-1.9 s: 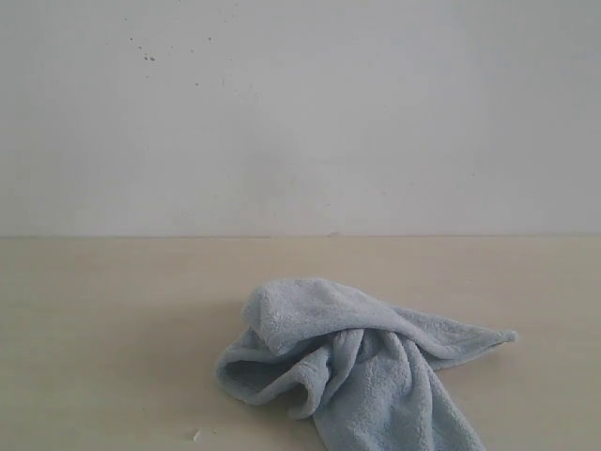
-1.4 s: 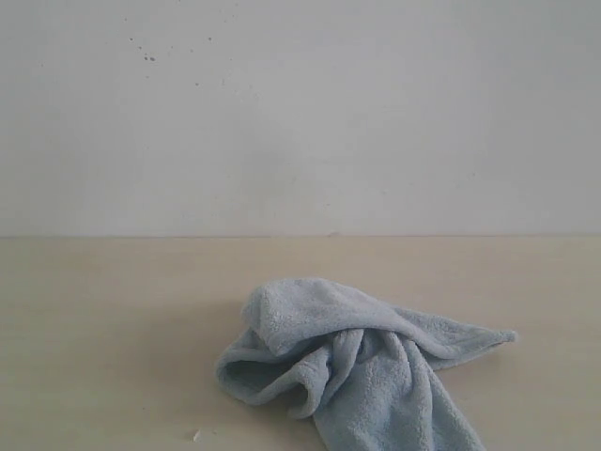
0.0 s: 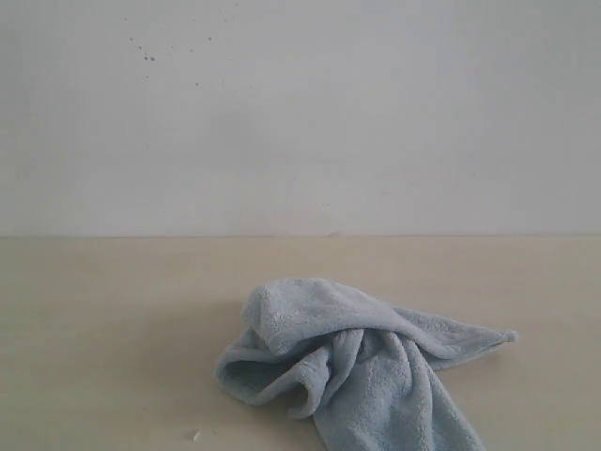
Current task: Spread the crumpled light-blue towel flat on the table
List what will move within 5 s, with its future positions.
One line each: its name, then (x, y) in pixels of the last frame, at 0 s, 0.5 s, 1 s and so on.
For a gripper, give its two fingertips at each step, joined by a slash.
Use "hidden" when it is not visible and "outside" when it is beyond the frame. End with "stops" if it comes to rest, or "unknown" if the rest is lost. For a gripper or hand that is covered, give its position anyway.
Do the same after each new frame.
light-blue towel: (359, 359) (359, 359) (359, 359) (359, 359) (359, 359) (364, 356) (449, 307) (559, 263) (564, 289) (576, 282) (515, 226)
robot's right gripper: outside (535, 284)/(575, 288) (483, 344)/(519, 347) (471, 334)/(505, 339) (457, 328)/(482, 333) (472, 304)/(472, 304) (521, 146)/(522, 146) outside outside stops

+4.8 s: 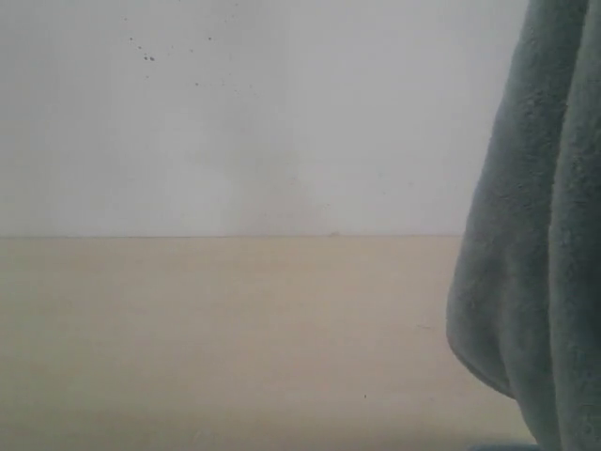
light-blue towel: (535, 230) (484, 221) (488, 225) (489, 225) (481, 225) (471, 225) (471, 225) (470, 264) (503, 361) (512, 390) (507, 395)
robot's left gripper: outside outside outside outside (152, 309)/(156, 312) (388, 382)/(421, 417) (432, 353)/(439, 358) (324, 187)/(327, 189) (382, 296)/(386, 300) outside outside

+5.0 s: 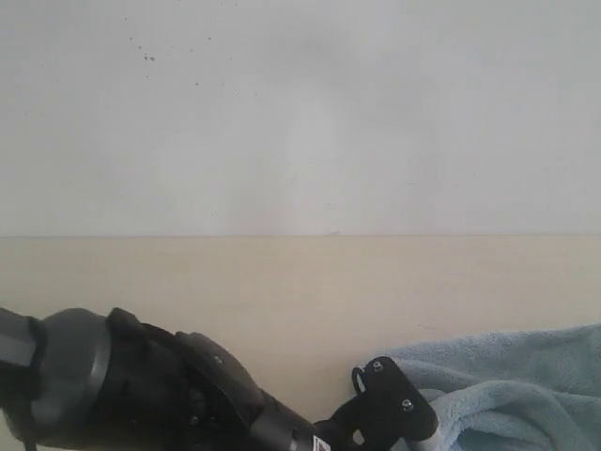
light-blue towel: (507, 395) (507, 395) (494, 395) (452, 395) (427, 397) (425, 397) (425, 397) (425, 397) (384, 381) (321, 350) (308, 350)
robot's left gripper: outside outside outside (318, 326)/(321, 327) (266, 372)/(300, 403) (161, 424)/outside (124, 442)/outside outside (166, 355)/(169, 358) outside outside

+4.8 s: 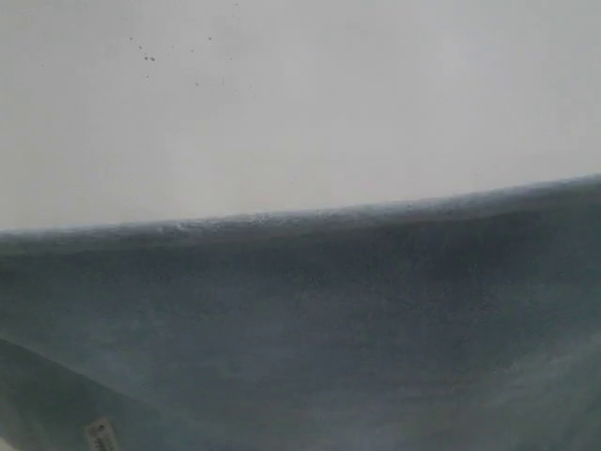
light-blue towel: (310, 334) (305, 375) (304, 399) (319, 364) (319, 368) (319, 368) (319, 368) (321, 368) (335, 372) (340, 373) (342, 373)
robot's left gripper: outside outside outside (8, 218)/(62, 235) (4, 348)/(8, 349) (13, 379)/(17, 380) (38, 380)/(42, 381) (40, 377)/(44, 378) (41, 376)/(44, 377) (40, 403)/(44, 404) outside
robot's right gripper: outside outside outside (515, 146)/(555, 131) (589, 267)/(590, 267) (588, 335)/(588, 334) (575, 364)/(576, 364) (598, 388)/(598, 388) outside outside outside

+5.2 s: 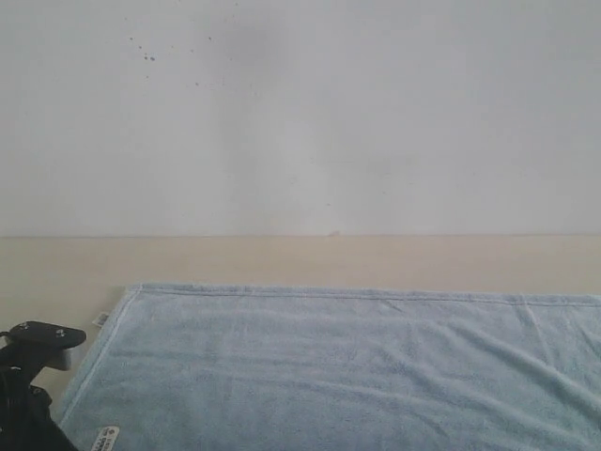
light-blue towel: (342, 373) (340, 373) (334, 374) (326, 376) stops
robot's left gripper: outside outside outside outside (43, 385)/(46, 386) (107, 331)/(110, 332) (100, 335)/(102, 336) (60, 331)/(63, 332) (99, 281)/(101, 282) (113, 307)/(115, 308) (114, 299)/(116, 300)

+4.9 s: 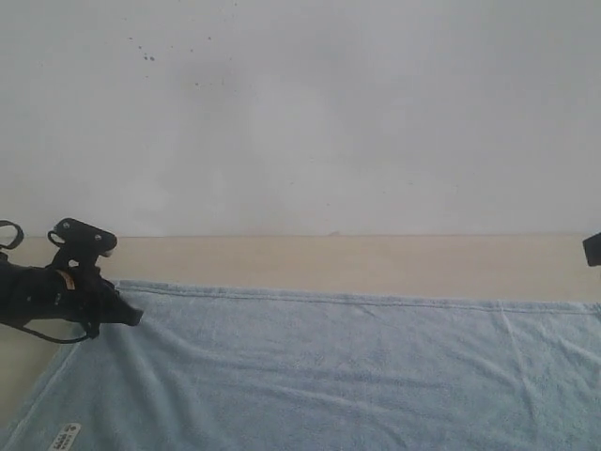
robot's left gripper: (114, 298)/(117, 299) (95, 267)/(98, 267) (78, 276)/(81, 276) outside outside outside outside outside stops

